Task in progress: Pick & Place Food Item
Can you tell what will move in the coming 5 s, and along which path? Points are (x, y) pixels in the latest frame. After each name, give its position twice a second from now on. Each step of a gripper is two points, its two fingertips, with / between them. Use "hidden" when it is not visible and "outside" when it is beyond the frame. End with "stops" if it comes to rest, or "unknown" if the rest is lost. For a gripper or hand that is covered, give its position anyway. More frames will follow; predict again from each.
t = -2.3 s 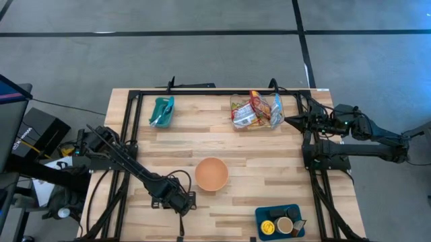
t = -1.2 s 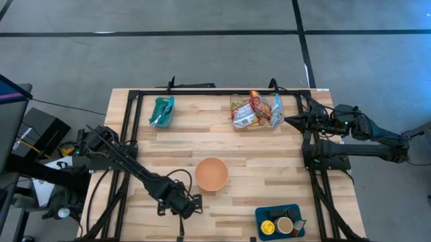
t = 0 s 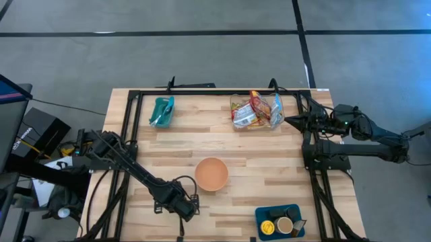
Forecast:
robot's left gripper: (181, 210)/(181, 210) (179, 209)/(180, 209) (178, 211)/(182, 210) (178, 209)/(182, 208) (177, 207)/(181, 207) (177, 207)/(181, 206) (177, 207)/(181, 207) (178, 206)/(178, 206) (175, 204)/(176, 203) (170, 199)/(172, 199) (172, 199)/(173, 199)

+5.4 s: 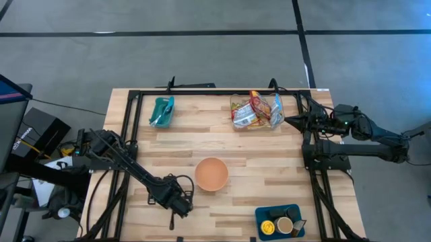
black plastic spoon: (174, 208) (174, 208) (175, 203) (185, 173) (183, 136) (168, 102) (159, 102) (157, 113) stops
robot's left gripper: (172, 199)/(173, 199) (173, 199)/(173, 199) (173, 196)/(173, 196) (185, 170)/(185, 170) (183, 132)/(183, 132) (164, 95)/(165, 95) (157, 96)/(157, 96) (157, 113)/(157, 113) (153, 112)/(153, 113) (155, 112)/(155, 112) (157, 109)/(157, 109)

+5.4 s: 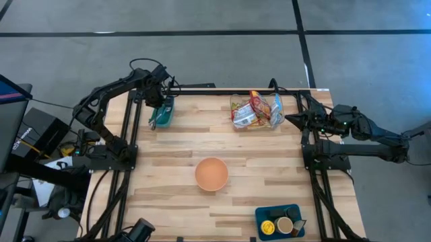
robot's left gripper: (157, 108)/(158, 109) (157, 108)/(158, 109) (158, 107)/(158, 107) (168, 79)/(168, 79) (171, 67)/(171, 67) (178, 97)/(178, 97) (169, 92)/(169, 92) (154, 85)/(154, 85) (139, 84)/(139, 84) (124, 91)/(124, 91) (128, 99)/(128, 99)
robot's right gripper: (284, 117)/(284, 117) (284, 117)/(284, 117) (284, 117)/(284, 117) (284, 117)/(284, 117) (284, 117)/(284, 117) (284, 117)/(284, 117) (284, 117)/(284, 117) (288, 107)/(288, 107) stops

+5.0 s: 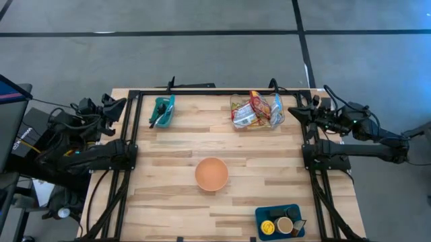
robot's left gripper: (128, 99)/(128, 99) (140, 103)/(140, 103) (149, 107)/(149, 107) (154, 110)/(154, 110) (157, 112)/(157, 112) (158, 113)/(158, 113) (166, 118)/(166, 118) (170, 121)/(170, 121) stops
robot's right gripper: (287, 109)/(287, 109) (300, 97)/(300, 97) (332, 94)/(332, 94) (315, 99)/(315, 99) (293, 109)/(293, 109) (279, 118)/(279, 118) (273, 125)/(273, 125) stops

